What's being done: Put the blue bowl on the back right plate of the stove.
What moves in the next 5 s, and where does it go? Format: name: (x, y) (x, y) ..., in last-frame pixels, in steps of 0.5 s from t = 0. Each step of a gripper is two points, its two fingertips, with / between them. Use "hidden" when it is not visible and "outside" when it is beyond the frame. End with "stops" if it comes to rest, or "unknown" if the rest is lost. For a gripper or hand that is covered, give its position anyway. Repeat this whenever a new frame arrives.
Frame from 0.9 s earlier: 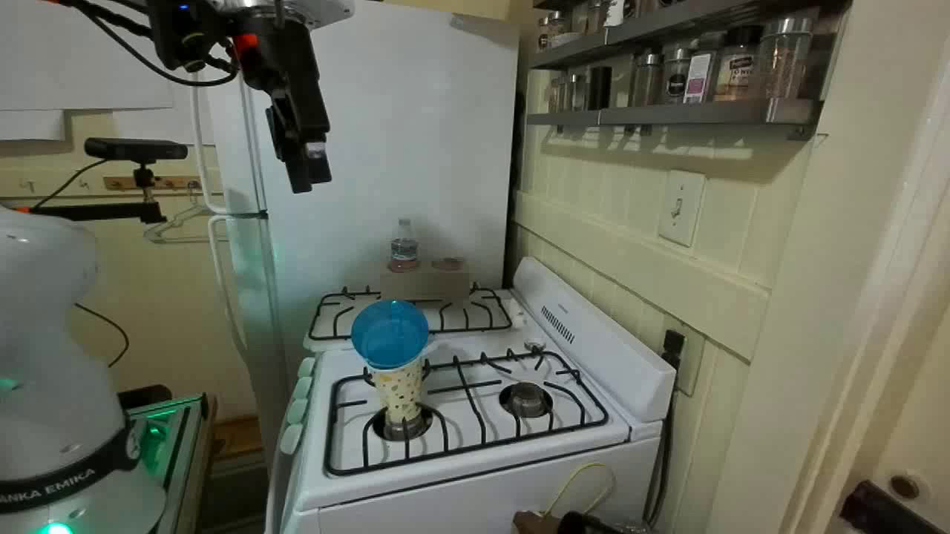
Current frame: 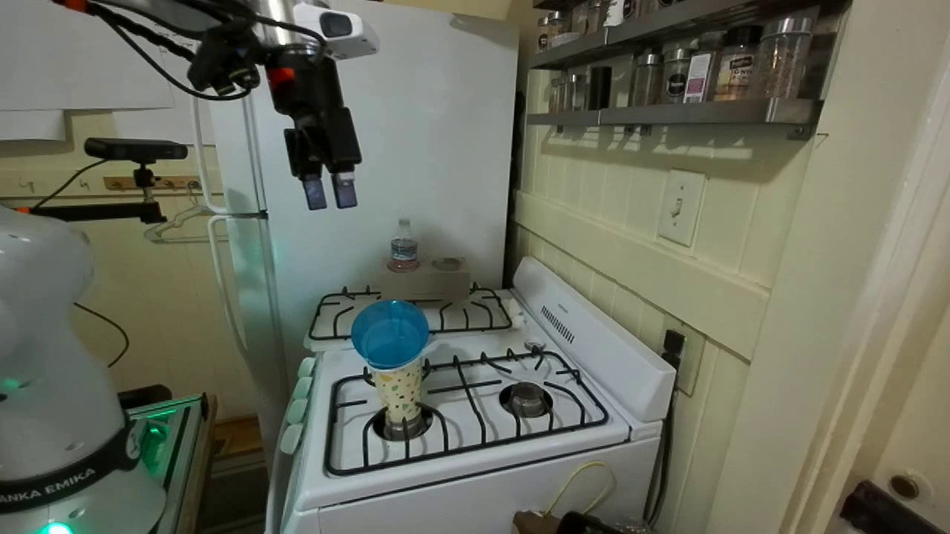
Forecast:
blue bowl: (390, 334) (390, 334) (390, 334) (390, 334) (390, 334) (389, 333) (384, 332) (383, 321) (410, 283) (444, 305) (479, 326)
gripper: (350, 209)/(322, 212) (378, 283)/(341, 266) (360, 295)/(325, 275) (376, 305)/(332, 285) (369, 318)/(331, 300) (374, 324)/(347, 310) (364, 321)/(360, 319) (361, 311)/(360, 310) (387, 281)/(386, 281) (448, 273)/(446, 273) (474, 320)/(473, 320)

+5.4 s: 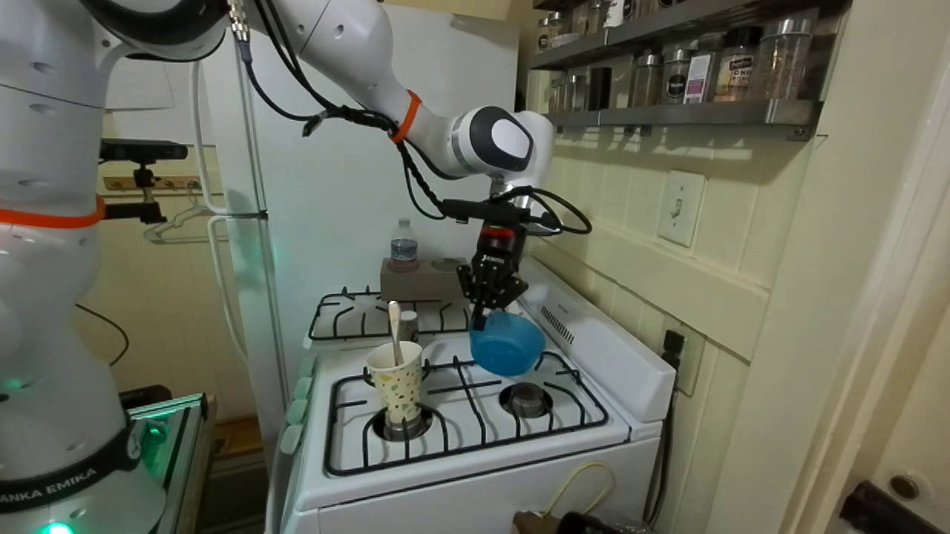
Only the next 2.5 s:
blue bowl: (506, 343) (510, 345) (515, 348) (523, 353) (530, 357) (528, 360)
gripper: (478, 331)/(476, 330) (487, 335)/(485, 334) (492, 340)/(490, 340) (506, 346)/(505, 346) (520, 350)/(503, 347) (525, 333)/(489, 327)

